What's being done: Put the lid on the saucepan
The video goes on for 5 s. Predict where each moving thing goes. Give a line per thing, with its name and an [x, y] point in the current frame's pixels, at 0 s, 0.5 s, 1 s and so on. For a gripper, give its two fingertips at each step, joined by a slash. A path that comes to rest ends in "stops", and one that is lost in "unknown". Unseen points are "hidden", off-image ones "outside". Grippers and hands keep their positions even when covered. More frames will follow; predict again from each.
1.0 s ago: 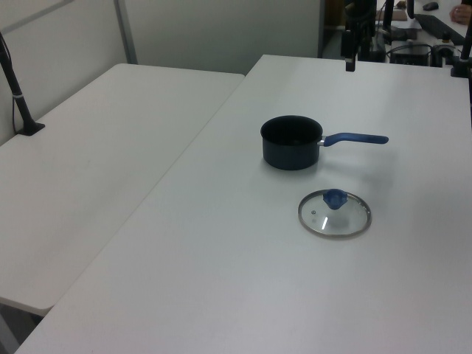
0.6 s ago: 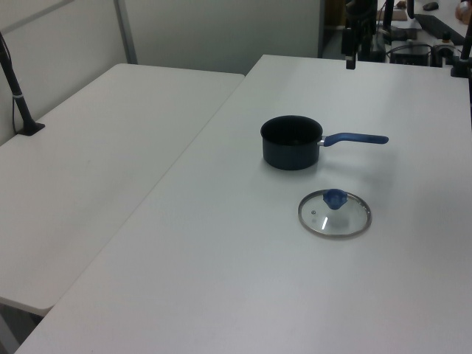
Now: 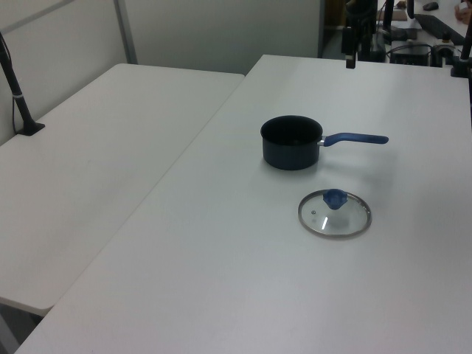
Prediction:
glass lid with blue knob: [335, 212] [335, 212] [335, 212] [335, 212] [335, 212] [334, 213] [336, 207] [322, 158] [309, 127] [301, 123] [296, 123]
gripper: [365, 56]/[351, 69] [350, 76]/[340, 91] [333, 123]/[325, 141] [339, 173]/[334, 195] [337, 187]/[333, 208] [336, 198]/[333, 213] [338, 192]/[335, 207] [324, 140]/[317, 153] [317, 106]/[308, 116] [307, 106]/[297, 115] [303, 110]/[292, 119]

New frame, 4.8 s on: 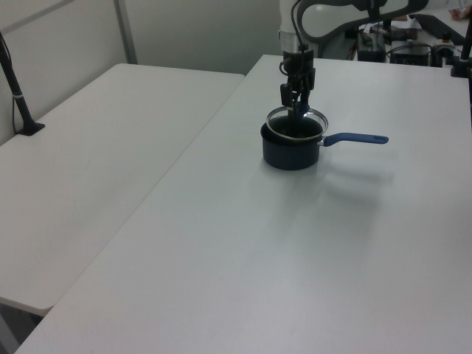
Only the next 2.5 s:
glass lid with blue knob: [297, 122] [294, 124] [292, 126] stops
gripper: [304, 109]/[293, 118] [302, 112]/[291, 121] [299, 114]/[287, 123] [298, 117]/[287, 125] [301, 113]/[284, 125] [309, 88]/[292, 99]

